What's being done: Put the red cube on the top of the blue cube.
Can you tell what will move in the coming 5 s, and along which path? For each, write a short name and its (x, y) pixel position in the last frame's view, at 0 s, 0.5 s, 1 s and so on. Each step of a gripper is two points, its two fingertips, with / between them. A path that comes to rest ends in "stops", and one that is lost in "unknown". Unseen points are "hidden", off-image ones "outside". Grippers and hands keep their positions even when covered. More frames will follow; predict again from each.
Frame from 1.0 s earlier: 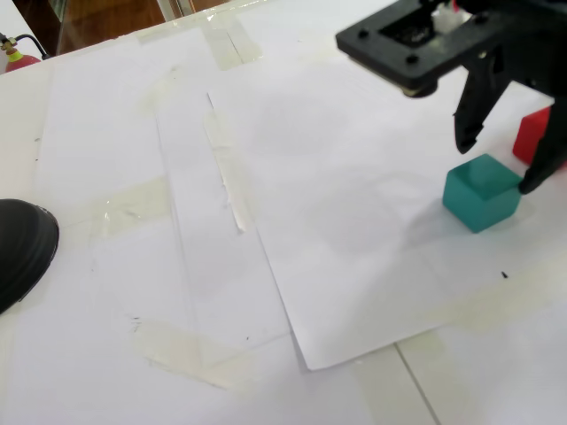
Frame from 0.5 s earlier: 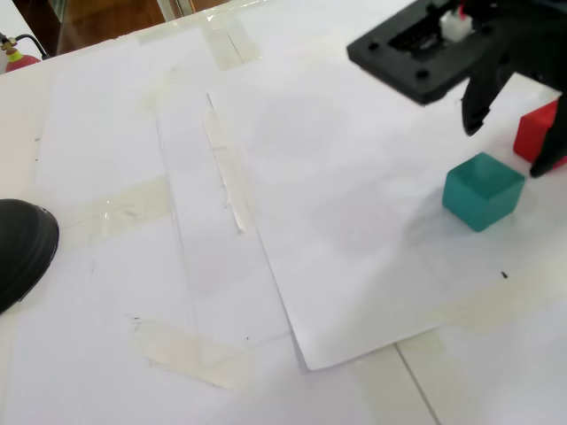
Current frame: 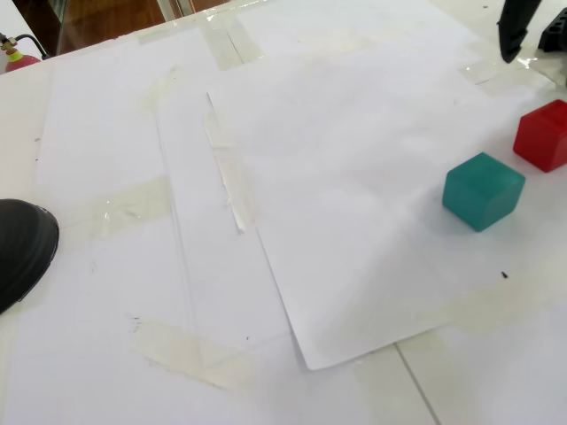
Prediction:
red cube: (549, 135) (549, 135) (549, 135) (549, 135) (549, 135) (551, 136) (549, 112) (545, 82) (512, 126) (493, 147) (486, 155)
black robot gripper: (508, 61)/(565, 96) (536, 85)/(565, 118) (547, 91)/(565, 126) (524, 100)/(565, 139) (513, 112)/(565, 154) (524, 122)/(565, 159) (522, 98)/(565, 135) (516, 67)/(565, 104) (482, 110)/(537, 152) (463, 130)/(517, 173) (456, 139)/(510, 182)

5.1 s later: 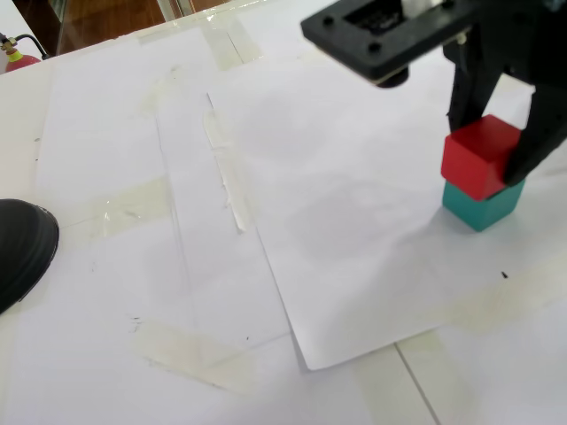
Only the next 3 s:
black robot gripper: (455, 141)/(509, 184) (447, 142)/(506, 189) (438, 143)/(503, 195) (430, 144)/(501, 200) outside outside outside

